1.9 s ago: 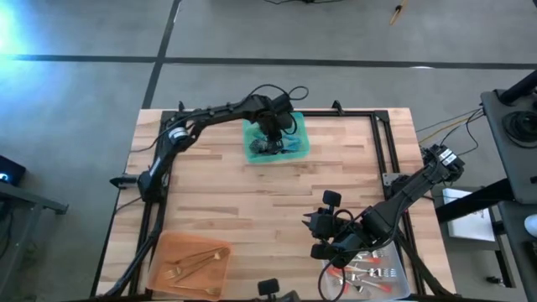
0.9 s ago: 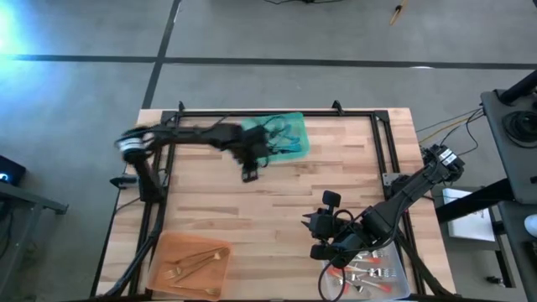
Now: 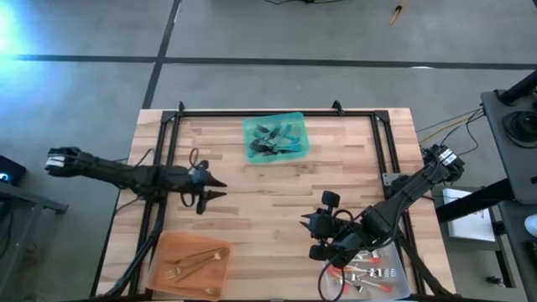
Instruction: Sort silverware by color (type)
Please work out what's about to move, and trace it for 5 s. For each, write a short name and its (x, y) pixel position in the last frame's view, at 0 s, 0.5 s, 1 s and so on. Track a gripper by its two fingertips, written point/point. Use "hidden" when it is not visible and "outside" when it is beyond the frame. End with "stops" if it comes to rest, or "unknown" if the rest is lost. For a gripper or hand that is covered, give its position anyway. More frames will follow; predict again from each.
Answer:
robot's left gripper: (227, 187)/(227, 193) (226, 182)/(226, 189) (227, 179)/(227, 186) (216, 174)/(216, 181) (211, 169)/(211, 176) (213, 170)/(213, 177) (214, 171)/(214, 178) stops
robot's right gripper: (301, 220)/(302, 216) (301, 221)/(302, 217) (301, 221)/(302, 217) (301, 221)/(302, 217) (300, 221)/(301, 217) (300, 221)/(301, 217) (302, 223)/(303, 219) (294, 218)/(295, 215) (319, 190)/(319, 187) (336, 183)/(336, 180) (341, 168)/(341, 166)

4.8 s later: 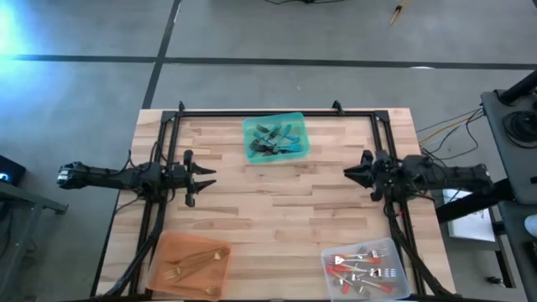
robot's right gripper: (339, 177)/(339, 175) (345, 155)/(345, 152) (355, 134)/(357, 131) (362, 129)/(364, 127) stops

